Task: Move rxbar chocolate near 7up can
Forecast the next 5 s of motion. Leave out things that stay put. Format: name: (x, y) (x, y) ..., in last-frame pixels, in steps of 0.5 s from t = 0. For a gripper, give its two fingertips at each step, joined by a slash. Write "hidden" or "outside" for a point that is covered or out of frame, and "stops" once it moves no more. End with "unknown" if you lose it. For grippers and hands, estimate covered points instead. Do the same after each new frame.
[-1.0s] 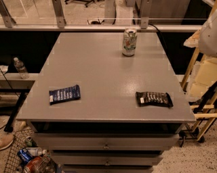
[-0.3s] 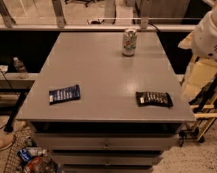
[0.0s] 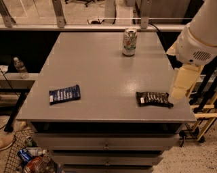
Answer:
black chocolate rxbar: (154, 99) (154, 99) (154, 99) (154, 99) (154, 99) (155, 97) (158, 90) (161, 80) (160, 74) (155, 64) (150, 57)
robot gripper: (173, 101)/(168, 52) (164, 107)/(159, 62) (159, 111)/(154, 70) (157, 113)/(152, 75) (155, 113)/(149, 83) (152, 103)/(150, 87) (154, 94)/(153, 81) (158, 85)/(157, 70) (157, 80)/(156, 64) (152, 69)/(150, 56) (148, 62)/(146, 50)

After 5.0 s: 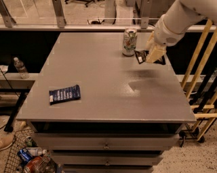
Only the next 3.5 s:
black chocolate rxbar: (150, 57) (148, 58) (147, 57) (146, 56) (145, 56) stops
robot gripper: (148, 62)/(146, 50) (145, 62)/(144, 50) (145, 60)/(144, 50) (144, 60)/(143, 49) (144, 59)/(143, 49) (143, 61)/(142, 47) (144, 70)/(142, 39) (149, 66)/(147, 33)

